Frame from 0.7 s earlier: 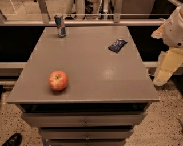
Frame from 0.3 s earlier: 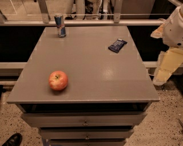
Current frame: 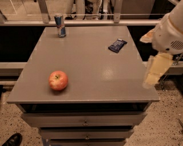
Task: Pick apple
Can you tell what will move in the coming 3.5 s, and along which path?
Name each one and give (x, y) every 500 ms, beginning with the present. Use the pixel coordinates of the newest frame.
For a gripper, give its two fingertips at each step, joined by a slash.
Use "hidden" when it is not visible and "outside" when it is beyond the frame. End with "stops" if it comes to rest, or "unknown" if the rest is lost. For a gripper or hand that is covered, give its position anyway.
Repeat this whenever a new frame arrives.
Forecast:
red apple: (58, 81) (58, 81) (58, 81) (58, 81) (58, 81) (58, 81) (59, 77) (59, 72)
robot gripper with yellow fingers: (141, 40)/(147, 87) (107, 52)/(111, 94) (87, 58)/(90, 97) (74, 60)/(75, 98) (64, 64)/(65, 97) (57, 71)/(57, 94) (55, 68)/(56, 87) (56, 64)/(56, 83)

